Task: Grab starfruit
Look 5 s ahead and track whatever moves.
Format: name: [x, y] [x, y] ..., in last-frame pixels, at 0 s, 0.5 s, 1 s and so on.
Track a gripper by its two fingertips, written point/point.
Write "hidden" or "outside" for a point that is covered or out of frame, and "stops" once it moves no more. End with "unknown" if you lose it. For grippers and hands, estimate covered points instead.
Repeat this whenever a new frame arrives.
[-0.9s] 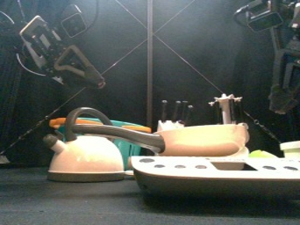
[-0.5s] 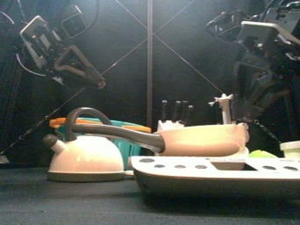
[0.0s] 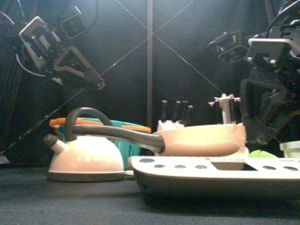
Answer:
green starfruit: [263, 159] [263, 159] [264, 160] [265, 160] [265, 160] [266, 160] [267, 159] [252, 152] [243, 146] [269, 157] [275, 159]
peach frying pan with gray handle: [184, 139] [184, 139] [184, 139] [184, 139] [183, 139] [183, 139] [183, 139] [178, 138] [175, 138] stops
right gripper: [247, 140]/[262, 144] [249, 155]/[262, 158] [249, 161]/[261, 165] [247, 165]/[260, 170] [244, 167]/[258, 172] [243, 168]/[258, 173] [239, 166]/[254, 171] [228, 153]/[238, 157] [221, 135]/[228, 138] [224, 126]/[230, 128] [255, 129]/[263, 133]

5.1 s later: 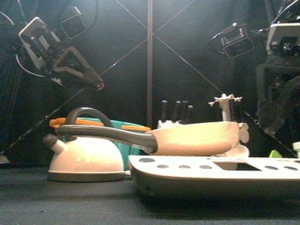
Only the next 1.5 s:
right gripper: [262, 130]/[271, 134] [271, 139]/[288, 148] [267, 148]/[284, 160] [264, 162]/[281, 170]

